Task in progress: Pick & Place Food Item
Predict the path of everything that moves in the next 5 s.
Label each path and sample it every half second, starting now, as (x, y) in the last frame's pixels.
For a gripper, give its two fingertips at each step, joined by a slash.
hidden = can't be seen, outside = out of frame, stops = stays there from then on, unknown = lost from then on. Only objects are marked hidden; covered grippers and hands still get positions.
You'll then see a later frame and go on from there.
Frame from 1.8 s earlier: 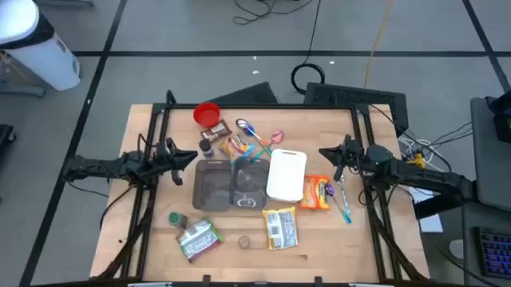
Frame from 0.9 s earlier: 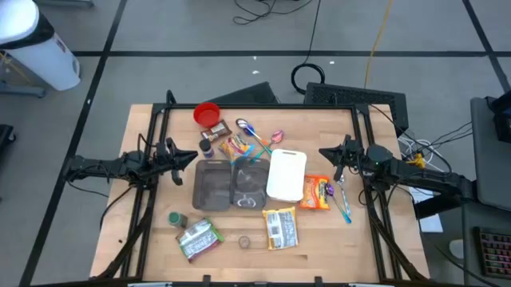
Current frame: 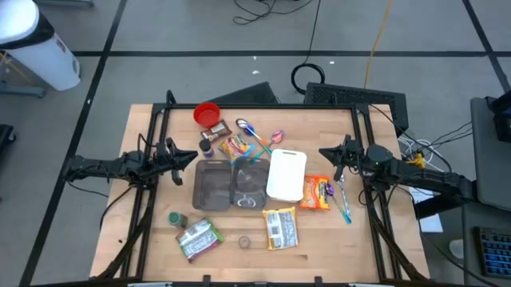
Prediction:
robot's left gripper: (199, 153)/(199, 155) (199, 153)/(199, 155) (199, 153)/(199, 155) (198, 152)/(199, 154) (185, 132)/(185, 133) (201, 118)/(202, 120) (213, 109)/(214, 110) (213, 107)/(215, 109) (219, 119)/(224, 126) (214, 123)/(221, 133) (213, 117)/(220, 124)
robot's right gripper: (318, 154)/(318, 154) (318, 152)/(318, 152) (320, 145)/(320, 145) (321, 132)/(321, 132) (304, 122)/(304, 122) (299, 117)/(299, 117) (279, 112)/(279, 112) (273, 119)/(273, 118) (276, 113)/(277, 112) (274, 117)/(276, 114) (283, 102)/(288, 97)

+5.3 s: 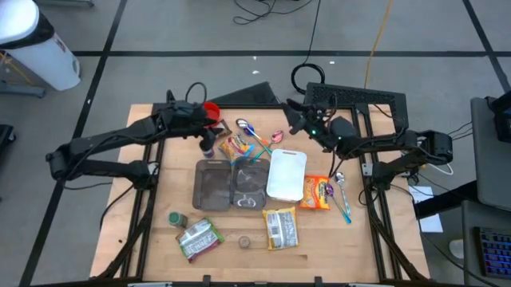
robot's left gripper: (218, 121)/(224, 129) (220, 122)/(226, 130) (206, 122)/(211, 129) (201, 128)/(207, 135) (202, 130)/(207, 137) (214, 128)/(219, 136) (228, 139)/(231, 146) (232, 143)/(234, 151) (233, 141)/(235, 148) stops
robot's right gripper: (281, 104)/(286, 100) (272, 123)/(274, 118) (290, 123)/(292, 117) (307, 152)/(311, 147) (327, 171)/(335, 167) (335, 176)/(345, 171) (336, 178)/(343, 171) (340, 178)/(346, 170) (341, 180)/(346, 173) (339, 177)/(342, 174) (339, 176)/(339, 176)

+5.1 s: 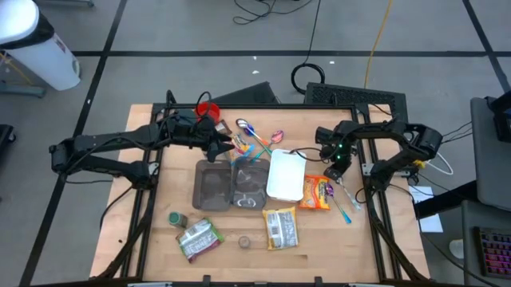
silver spoon: (345, 189) (322, 171) (298, 153) (271, 145) (253, 155) (249, 157) (248, 157) (248, 156) (248, 155) stops
robot's left gripper: (233, 139)/(236, 147) (233, 136)/(236, 144) (233, 138)/(236, 145) (240, 137)/(239, 143) (248, 144)/(249, 146) (251, 140)/(251, 143) stops
robot's right gripper: (340, 176)/(340, 176) (337, 166)/(337, 166) (320, 144)/(320, 144) (278, 128)/(278, 128) (260, 140)/(260, 140) stops

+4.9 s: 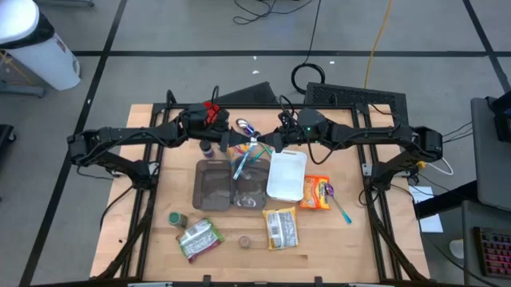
silver spoon: (247, 152) (246, 151) (245, 149) (233, 140) (206, 136) (196, 146) (214, 160) (239, 171) (251, 177) stops
robot's left gripper: (251, 141)/(251, 141) (251, 141)/(251, 141) (250, 138)/(250, 138) (237, 126)/(237, 126) (208, 124)/(208, 124) (199, 134)/(199, 134) (213, 146)/(213, 146) (240, 159)/(240, 159) (252, 162)/(252, 162) (252, 164)/(252, 164) (256, 170)/(256, 170)
robot's right gripper: (257, 139)/(257, 139) (255, 138)/(257, 136) (255, 128)/(257, 126) (257, 117)/(259, 115) (258, 111)/(260, 109) (257, 122)/(260, 119) (275, 131)/(275, 128) (300, 151)/(299, 149) stops

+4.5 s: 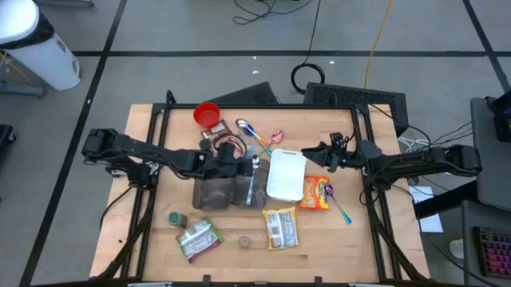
robot's left gripper: (252, 164)/(252, 164) (256, 170)/(256, 170) (252, 166)/(252, 166) (259, 167)/(259, 167) (256, 169)/(256, 169) (258, 168)/(258, 168) (259, 172)/(259, 172) (256, 172)/(256, 172) (258, 174)/(258, 174) (258, 175)/(258, 175) (255, 176)/(260, 178)

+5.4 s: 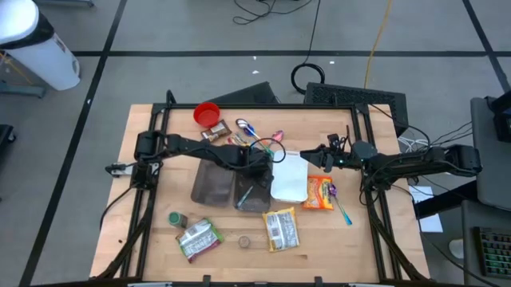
robot's left gripper: (255, 174)/(262, 177) (256, 164)/(262, 168) (251, 126)/(257, 129) (258, 96)/(262, 100) (250, 108)/(254, 114) (207, 133)/(212, 138) (195, 133)/(203, 138) (200, 138)/(207, 143) (187, 133)/(197, 140) (189, 131)/(202, 141) (188, 145)/(200, 151)
robot's right gripper: (300, 154)/(299, 152) (300, 154)/(299, 152) (300, 152)/(300, 150) (301, 152)/(300, 149) (300, 152)/(300, 150) (300, 152)/(300, 149) (300, 150)/(301, 148) (300, 150)/(300, 148) (300, 150)/(300, 148) (300, 150)/(300, 148) (301, 144)/(303, 143)

